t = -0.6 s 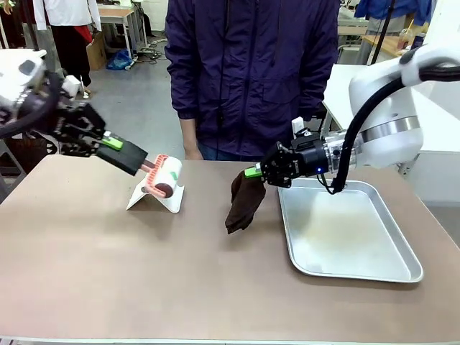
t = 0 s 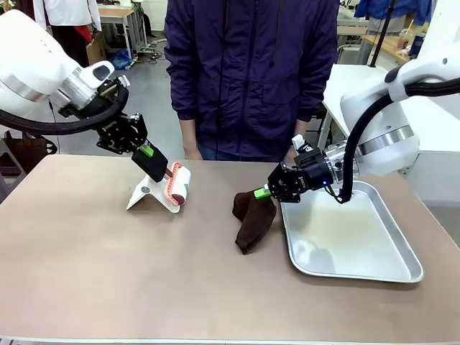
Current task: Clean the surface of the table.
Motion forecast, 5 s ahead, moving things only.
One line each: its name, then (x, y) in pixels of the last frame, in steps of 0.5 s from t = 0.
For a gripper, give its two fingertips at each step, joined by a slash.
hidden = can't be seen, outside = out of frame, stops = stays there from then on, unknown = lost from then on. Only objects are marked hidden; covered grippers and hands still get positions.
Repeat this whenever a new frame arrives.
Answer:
dark brown cloth: (254, 218) (254, 219) (254, 219) (254, 219) (252, 221) (250, 223) (250, 225) (252, 227) (254, 229) stops
robot's left gripper: (151, 155)/(145, 158) (152, 159)/(146, 162) (152, 159)/(146, 162) (152, 160)/(146, 162) (152, 162)/(146, 165) (153, 161)/(146, 164) (156, 158)/(141, 165) (156, 152)/(131, 162) (151, 146)/(123, 157) (144, 140)/(114, 152) (123, 135)/(93, 150)
robot's right gripper: (256, 198)/(255, 197) (255, 198)/(255, 197) (255, 198)/(254, 197) (255, 200)/(254, 199) (251, 205)/(251, 204) (250, 206)/(249, 205) (254, 212)/(246, 200) (259, 217)/(247, 197) (262, 219)/(246, 199) (287, 214)/(255, 208) (300, 198)/(267, 194)

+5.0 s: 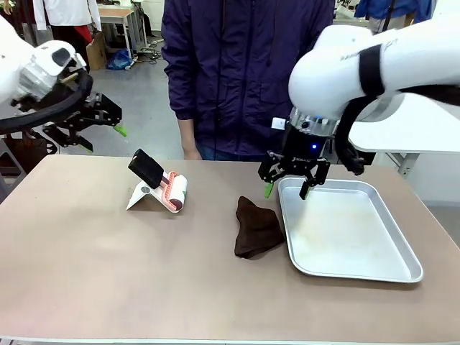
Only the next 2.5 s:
robot's left gripper: (123, 135)/(93, 150) (77, 157)/(53, 179) (44, 171)/(40, 193) (49, 164)/(50, 187) stops
robot's right gripper: (300, 198)/(267, 194) (325, 208)/(300, 185) (368, 189)/(361, 155) (392, 185)/(405, 146) (386, 185)/(397, 147) (388, 185)/(399, 147)

